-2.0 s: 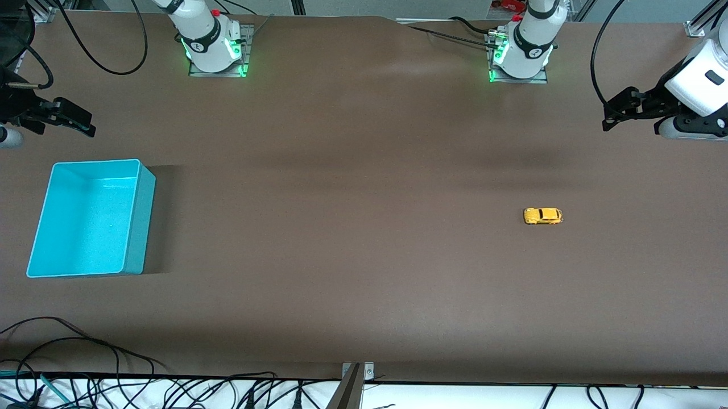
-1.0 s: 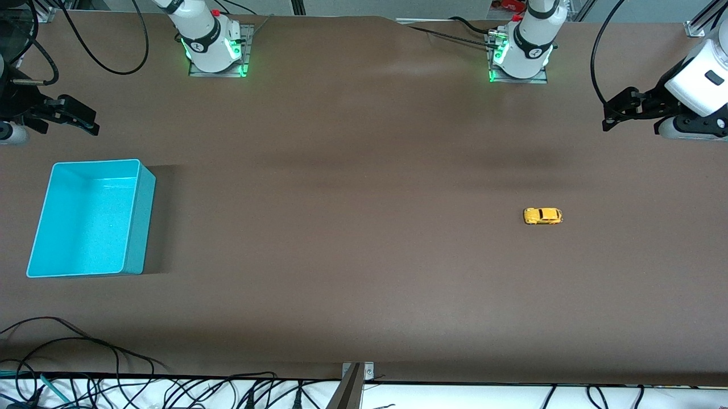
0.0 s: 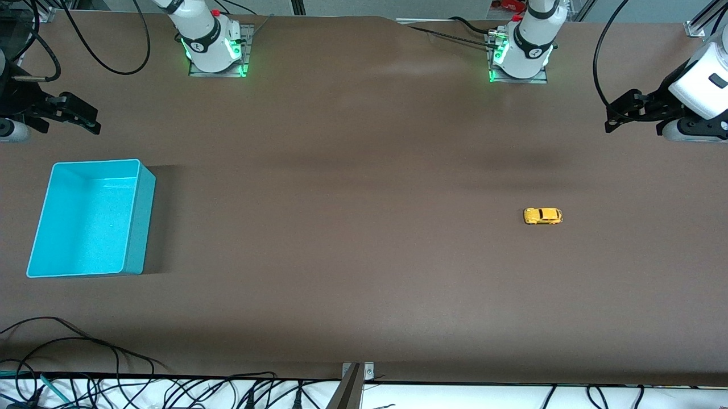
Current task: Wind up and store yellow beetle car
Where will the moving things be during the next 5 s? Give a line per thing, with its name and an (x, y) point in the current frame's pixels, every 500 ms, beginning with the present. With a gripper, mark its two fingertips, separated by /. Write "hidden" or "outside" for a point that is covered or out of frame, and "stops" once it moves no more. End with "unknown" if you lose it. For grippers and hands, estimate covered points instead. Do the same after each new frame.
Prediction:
robot's left gripper: (609, 127)/(655, 130) (609, 127)/(655, 130) (609, 127)/(655, 130) (609, 127)/(655, 130) (608, 127)/(655, 130) (604, 141)/(648, 142) (598, 161)/(641, 162) (588, 171)/(628, 172) (578, 193)/(616, 194) (562, 204)/(596, 204) (550, 203)/(582, 209)

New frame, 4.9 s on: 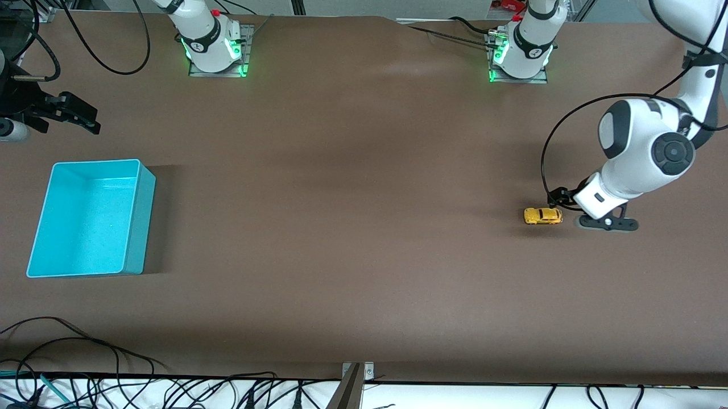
yellow beetle toy car: (543, 216) (543, 216) (543, 216) (543, 216) (542, 215) (541, 215) (541, 214) (541, 214) (556, 214) (570, 214) (589, 214)
robot's left gripper: (552, 204)/(585, 207) (548, 193)/(574, 213) (551, 191)/(564, 219) (549, 196)/(553, 225) (546, 200)/(549, 222) (546, 207)/(548, 219) (547, 207)/(547, 219) (547, 207)/(547, 219) (553, 207)/(554, 219) (575, 207)/(576, 219) (597, 208)/(598, 219)

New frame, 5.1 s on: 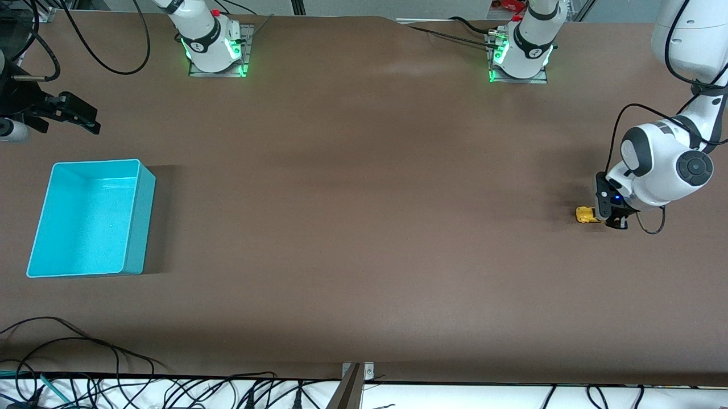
yellow beetle toy car: (594, 215) (595, 215) (583, 215) (502, 215) (364, 215) (221, 215) (175, 216) stops
robot's left gripper: (600, 208)/(601, 219) (600, 208)/(602, 220) (597, 207)/(600, 227) (600, 206)/(603, 234) (601, 207)/(604, 235) (605, 209)/(609, 238) (619, 212)/(627, 242) (637, 199)/(647, 232) (645, 180)/(658, 213) (661, 142)/(689, 178) (660, 120)/(704, 145)
robot's right gripper: (49, 129)/(96, 129) (49, 129)/(96, 129) (49, 129)/(96, 129) (49, 129)/(96, 129) (49, 129)/(96, 129) (49, 129)/(96, 129) (55, 131)/(101, 133) (114, 157)/(152, 171) (149, 180)/(174, 204) (173, 196)/(182, 225) (170, 199)/(175, 228)

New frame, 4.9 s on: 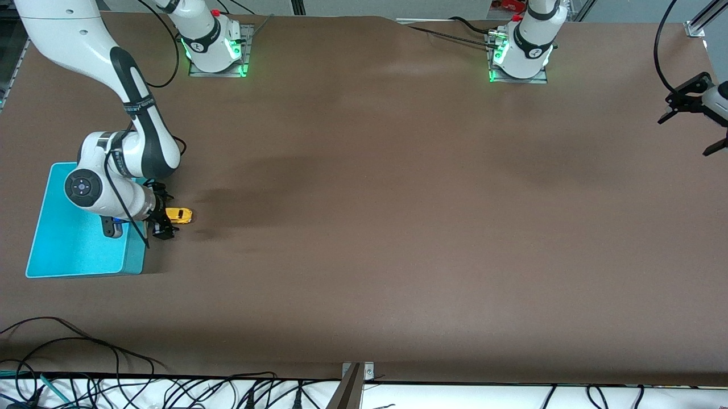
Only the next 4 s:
yellow beetle toy car: (173, 216) (173, 216) (172, 213) (149, 205) (132, 202) (120, 200) (114, 200) stops
robot's left gripper: (662, 122)/(704, 150) (631, 121)/(677, 134) (624, 121)/(670, 129) stops
robot's right gripper: (170, 200)/(176, 229) (171, 201)/(174, 226) (171, 207)/(174, 222) (145, 203)/(152, 217) (94, 192)/(107, 204) (105, 195)/(117, 205) (68, 182)/(93, 204) (23, 176)/(54, 201) (47, 168)/(87, 174)

